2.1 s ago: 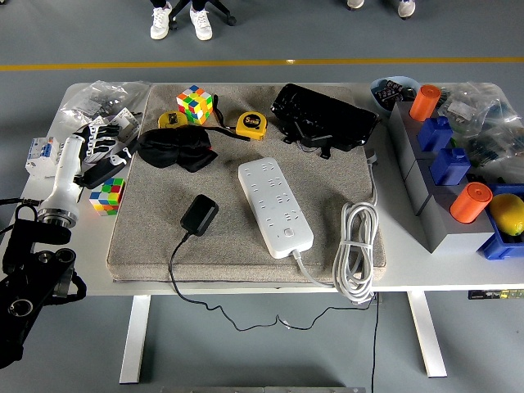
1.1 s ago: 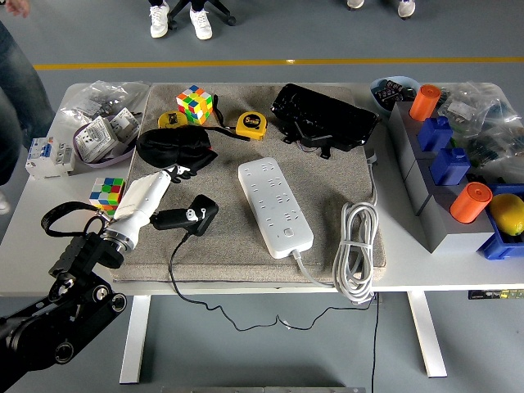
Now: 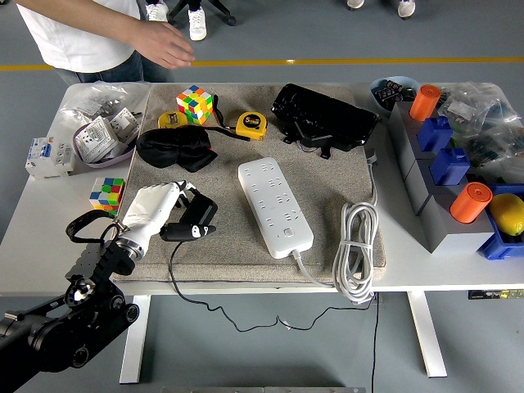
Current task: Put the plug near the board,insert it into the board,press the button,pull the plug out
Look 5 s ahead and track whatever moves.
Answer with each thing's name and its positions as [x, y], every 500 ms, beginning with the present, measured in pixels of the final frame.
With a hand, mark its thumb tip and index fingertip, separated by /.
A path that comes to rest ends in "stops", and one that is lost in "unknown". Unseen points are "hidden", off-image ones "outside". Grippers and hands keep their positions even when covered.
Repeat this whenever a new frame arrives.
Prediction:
black power adapter plug: [198, 214] [198, 213] [213, 204] [241, 196] [256, 200] [252, 200] [249, 201] [249, 203] [245, 203] stops
five-fingered robot hand: [215, 228]/[201, 195] [213, 227]/[201, 193] [226, 215]/[217, 185] [252, 208]/[247, 177] [267, 213]/[265, 181] [263, 213]/[261, 181] [259, 214]/[257, 183] [257, 216]/[257, 184] [248, 218]/[253, 185] stops
human hand: [176, 39]/[195, 58] [168, 57]/[189, 66] [191, 100]/[217, 91] [197, 117]/[218, 112] [210, 127]/[232, 124] [236, 159]/[268, 167] [233, 164]/[267, 170] stops

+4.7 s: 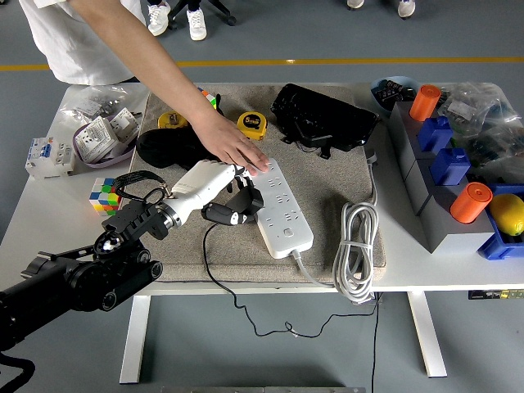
five-fingered robot hand: [247, 219]/[251, 187] [247, 221]/[251, 186] [257, 219]/[256, 179] [252, 200]/[243, 159] [250, 214]/[241, 177] [253, 221]/[244, 187] [259, 224]/[249, 187] [268, 224]/[255, 184] [278, 223]/[268, 186] [278, 218]/[271, 183] [272, 220]/[265, 184]

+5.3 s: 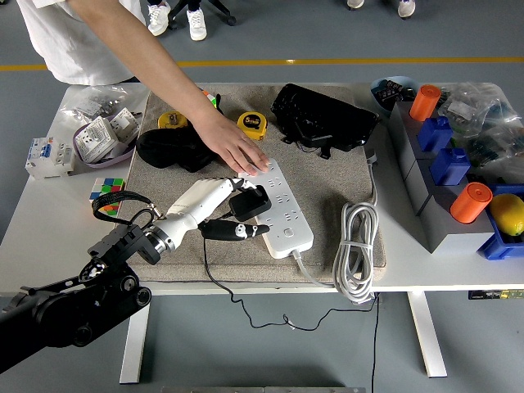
five-fingered robot hand: [269, 228]/[261, 194] [277, 228]/[268, 193] [285, 226]/[277, 193] [299, 223]/[291, 188] [293, 243]/[293, 214] [279, 258]/[293, 221] [275, 266]/[294, 227] [273, 269]/[292, 231] [273, 270]/[292, 233] [274, 266]/[293, 231] [285, 236]/[292, 209]

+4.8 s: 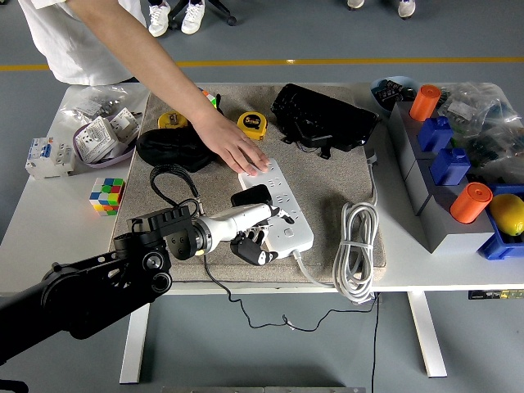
five-fingered robot hand: [278, 255]/[294, 223] [296, 209]/[290, 188] [258, 162]/[259, 150] [224, 141]/[243, 135] [227, 142]/[246, 137] [257, 159]/[266, 145] [301, 225]/[305, 198] [296, 259]/[314, 223] [286, 263]/[304, 229] [279, 266]/[296, 233] [274, 266]/[292, 232]
human hand: [232, 165]/[267, 170] [232, 165]/[267, 170] [232, 165]/[267, 170] [232, 165]/[267, 170] [232, 165]/[267, 170] [232, 165]/[267, 170] [237, 173]/[259, 172] [237, 183]/[254, 174] stops

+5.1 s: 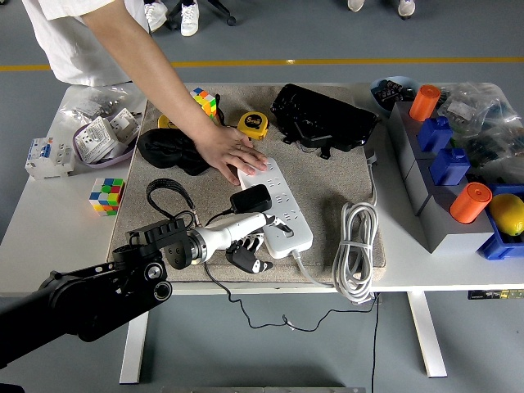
black power adapter plug: [251, 201] [251, 201] [251, 201] [251, 201] [251, 201] [251, 201] [251, 201] [251, 201] [251, 201] [251, 196] [251, 188]
five-fingered robot hand: [273, 265]/[292, 232] [274, 265]/[292, 230] [286, 230]/[297, 195] [282, 207]/[279, 174] [278, 208]/[269, 163] [273, 215]/[263, 168] [272, 220]/[261, 181] [269, 215]/[257, 182] [265, 214]/[255, 184] [263, 210]/[255, 180] [264, 202]/[254, 172]
human hand: [237, 183]/[254, 174] [237, 183]/[254, 174] [240, 174]/[256, 173] stops

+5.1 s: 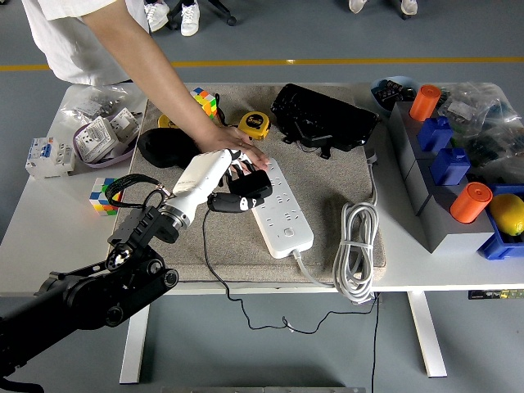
black power adapter plug: [251, 187] [210, 188] [195, 193] [194, 198] [193, 205] stops
five-fingered robot hand: [264, 201]/[254, 170] [224, 200]/[213, 172] [209, 205]/[196, 178] [207, 207]/[196, 179] [202, 194]/[188, 162] [159, 142]/[135, 116] [88, 122]/[62, 110] [76, 124]/[53, 115] [72, 123]/[51, 115] [75, 126]/[55, 119] [75, 127]/[55, 121]
human hand: [240, 172]/[262, 170] [233, 165]/[249, 170] outside [81, 5]/[91, 8] [10, 20]/[20, 25] outside outside outside outside outside outside

